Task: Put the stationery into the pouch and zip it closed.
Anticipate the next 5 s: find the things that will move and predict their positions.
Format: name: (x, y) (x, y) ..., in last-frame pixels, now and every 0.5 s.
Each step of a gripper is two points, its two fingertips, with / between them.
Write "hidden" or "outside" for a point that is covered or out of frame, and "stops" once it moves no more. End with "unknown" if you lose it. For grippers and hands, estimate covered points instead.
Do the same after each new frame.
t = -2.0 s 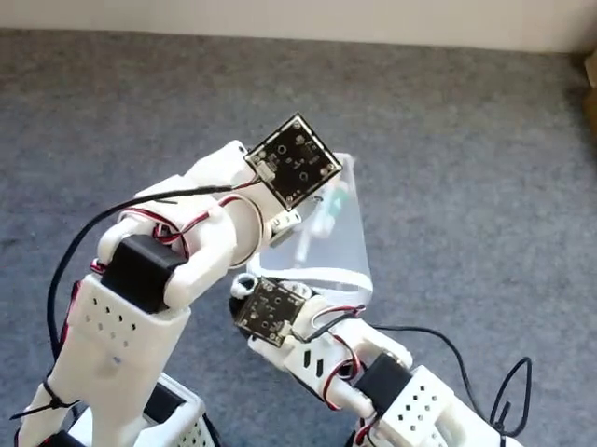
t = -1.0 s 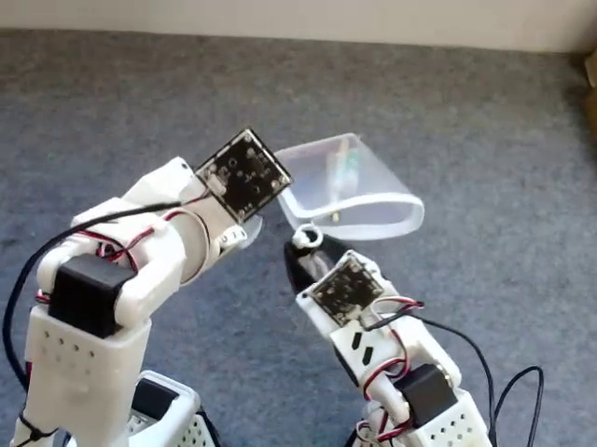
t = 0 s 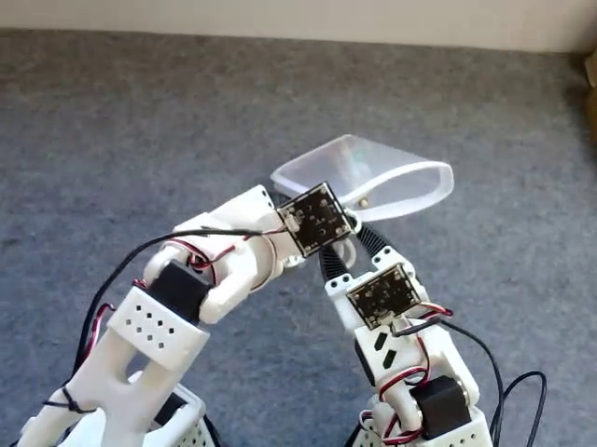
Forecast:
left gripper: (309, 199)/(312, 240) (322, 194)/(328, 235) (327, 196)/(334, 232) (331, 203)/(337, 226) (333, 207)/(337, 217) (331, 208)/(334, 213) (324, 213)/(328, 216) (317, 206)/(332, 217) (310, 191)/(342, 216) (309, 186)/(347, 219) (314, 192)/(346, 229)
right gripper: (326, 226)/(344, 219) (326, 226)/(344, 219) (332, 226)/(349, 219) (336, 228)/(353, 221) (339, 225)/(357, 220) (345, 217)/(364, 213) (352, 203)/(374, 201) (355, 199)/(377, 198) (353, 200)/(377, 199) (347, 209)/(371, 207) (334, 224)/(359, 221)

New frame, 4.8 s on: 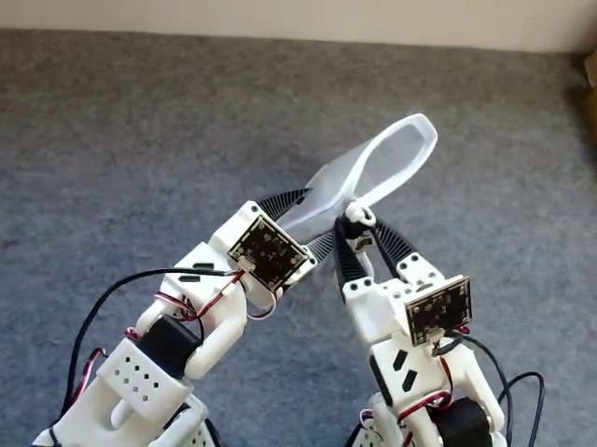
translucent mesh zipper pouch: (354, 181) (358, 186) (361, 195) (358, 190) (357, 185) (357, 183) (354, 185) (345, 191) (336, 197) (327, 203) (317, 210)
left gripper: (312, 189)/(347, 224) (315, 197)/(344, 237) (318, 200)/(343, 241) (325, 206)/(337, 230) (331, 208)/(338, 223) (330, 205)/(339, 222) (326, 207)/(335, 223) (317, 214)/(326, 230) (308, 221)/(316, 237) (296, 229)/(305, 245) (281, 239)/(290, 255)
right gripper: (338, 219)/(363, 216) (329, 231)/(354, 228) (323, 243)/(348, 239) (326, 237)/(351, 233) (341, 214)/(366, 210) (352, 195)/(375, 191) (358, 184)/(381, 180) (368, 173)/(390, 169) (377, 161)/(399, 158) (387, 153)/(409, 151) (390, 153)/(412, 151)

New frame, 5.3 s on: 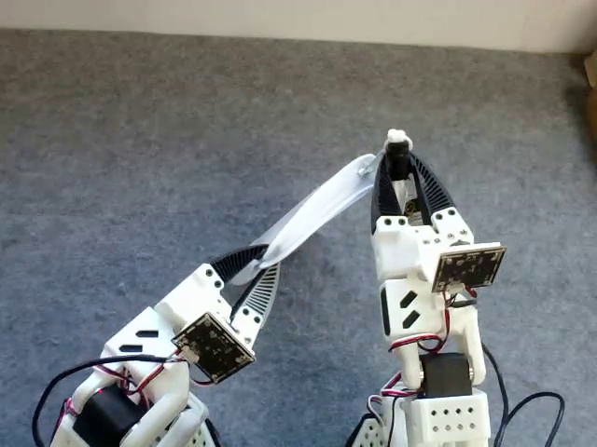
translucent mesh zipper pouch: (310, 216) (307, 214) (304, 213) (298, 207) (250, 177) (200, 166) (218, 199) (235, 218) (255, 245) (271, 268) (271, 268)
left gripper: (271, 245)/(280, 261) (262, 247)/(272, 262) (254, 249)/(264, 264) (246, 239)/(258, 254) (207, 209)/(221, 221) (188, 192)/(200, 204) (235, 209)/(248, 225) (259, 226)/(290, 250) (259, 237)/(297, 259) (246, 238)/(278, 253) (223, 217)/(226, 219)
right gripper: (386, 153)/(409, 151) (390, 160)/(423, 156) (395, 166)/(437, 160) (389, 182)/(439, 172) (394, 182)/(442, 174) (394, 182)/(442, 174) (394, 182)/(442, 174) (394, 182)/(442, 174) (394, 182)/(442, 174) (394, 182)/(433, 176) (395, 180)/(405, 178)

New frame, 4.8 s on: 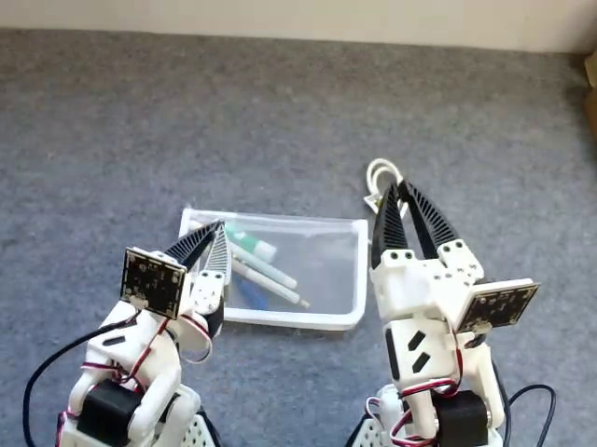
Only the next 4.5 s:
left gripper: (221, 221)/(225, 223) (225, 212)/(229, 214) (173, 237)/(177, 239) (161, 237)/(167, 240) (164, 250)/(169, 252) (166, 270)/(171, 272) (168, 286)/(173, 288) stops
right gripper: (394, 182)/(404, 180) (396, 178)/(406, 175) (387, 185)/(395, 183) (366, 219)/(372, 216) (361, 265)/(368, 263) (361, 304)/(367, 302) (361, 311)/(368, 309) stops

